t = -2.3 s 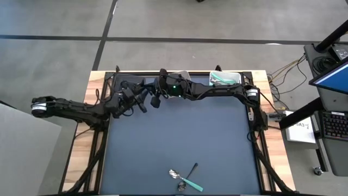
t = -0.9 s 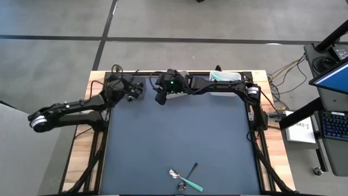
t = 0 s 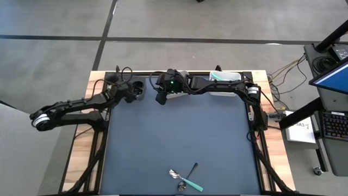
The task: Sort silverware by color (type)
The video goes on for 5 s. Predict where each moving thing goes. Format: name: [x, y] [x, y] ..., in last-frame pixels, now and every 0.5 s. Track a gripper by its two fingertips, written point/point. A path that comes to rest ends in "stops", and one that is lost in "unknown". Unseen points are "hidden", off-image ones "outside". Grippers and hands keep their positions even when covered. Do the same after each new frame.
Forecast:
teal-handled spoon: [186, 180] [186, 180] [186, 180] [186, 180] [186, 180] [186, 180] [187, 178] [189, 176] [192, 165] [198, 123] [215, 92]
robot's left gripper: [126, 82]/[127, 83] [147, 84]/[149, 86] [150, 108]/[151, 110] [158, 124]/[157, 126] [153, 146]/[152, 148] [149, 155]/[148, 158] [149, 155]/[148, 157] [150, 154]/[149, 156] [151, 152]/[150, 155] [157, 125]/[157, 128] [146, 102]/[148, 105]
robot's right gripper: [154, 88]/[156, 84] [163, 91]/[165, 89] [184, 118]/[186, 115] [185, 143]/[187, 139] [189, 172]/[192, 169] [185, 181]/[187, 178] [187, 181]/[190, 177] [189, 176]/[191, 173] [189, 170]/[189, 169] [193, 128]/[194, 127] [215, 88]/[216, 87]

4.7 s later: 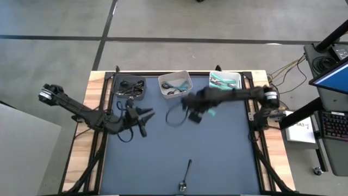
teal-handled spoon: [201, 106] [224, 83] stops
black spoon: [185, 176] [185, 176] [185, 176] [185, 176] [185, 176] [185, 176] [185, 176] [183, 173] [180, 165] [175, 148] [172, 128]
robot's left gripper: [154, 110]/[155, 113] [143, 100]/[145, 103] [143, 96]/[145, 99] [147, 95]/[149, 97] [149, 105]/[150, 108] [151, 117]/[152, 120] [151, 126]/[152, 128] [148, 132]/[148, 135] [149, 135]/[149, 138] [141, 134]/[142, 137] [129, 120]/[131, 123]
robot's right gripper: [199, 107]/[200, 106] [222, 82]/[223, 81] [227, 81]/[228, 80] [218, 90]/[219, 89] [200, 125]/[199, 123] [195, 154]/[194, 153] [189, 172]/[188, 171] [185, 172]/[184, 171] [185, 171]/[185, 171] [176, 151]/[176, 151] [173, 130]/[173, 130]

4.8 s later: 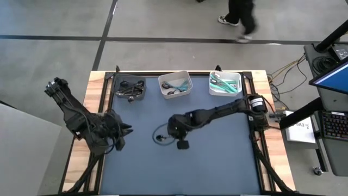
black spoon: [172, 135] [172, 119] [160, 115] [153, 106] [151, 99] [150, 93] [142, 97] [139, 99] [138, 99] [137, 99] [134, 89]
robot's left gripper: [132, 128]/[133, 131] [129, 119]/[130, 121] [131, 109]/[132, 112] [130, 102]/[131, 105] [130, 101]/[133, 104] [131, 100]/[133, 103] [131, 100]/[133, 103] [129, 98]/[132, 101] [127, 94]/[130, 97] [127, 94]/[127, 94] [121, 90]/[121, 90]
robot's right gripper: [173, 137]/[173, 137] [172, 122]/[172, 122] [161, 116]/[161, 116] [153, 105]/[153, 105] [149, 99]/[149, 99] [150, 92]/[150, 92] [143, 96]/[143, 96] [140, 98]/[140, 98] [139, 100]/[139, 100] [140, 100]/[140, 99] [147, 89]/[150, 83]

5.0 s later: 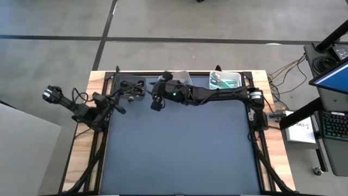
black spoon: [134, 89] [128, 82] [128, 85] stops
robot's left gripper: [121, 90]/[121, 90] [114, 80]/[114, 80] [118, 83]/[118, 83] [120, 82]/[121, 82] [107, 79]/[110, 78] [106, 76]/[110, 75] [110, 76]/[114, 75] [112, 76]/[116, 76] [112, 77]/[116, 76] [112, 77]/[116, 76] [116, 77]/[120, 77]
robot's right gripper: [147, 89]/[150, 83] [158, 84]/[162, 78] [162, 86]/[165, 81] [163, 87]/[166, 81] [168, 91]/[171, 86] [177, 90]/[179, 85] [189, 96]/[191, 93] [209, 94]/[212, 92] [218, 93]/[221, 92] [224, 91]/[227, 90] [227, 90]/[230, 89]

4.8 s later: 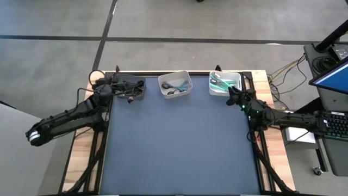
robot's left gripper: [113, 77]/[117, 77] [128, 78]/[131, 79] [135, 79]/[138, 80] [127, 83]/[130, 84] [129, 88]/[131, 88] [128, 87]/[130, 88] stops

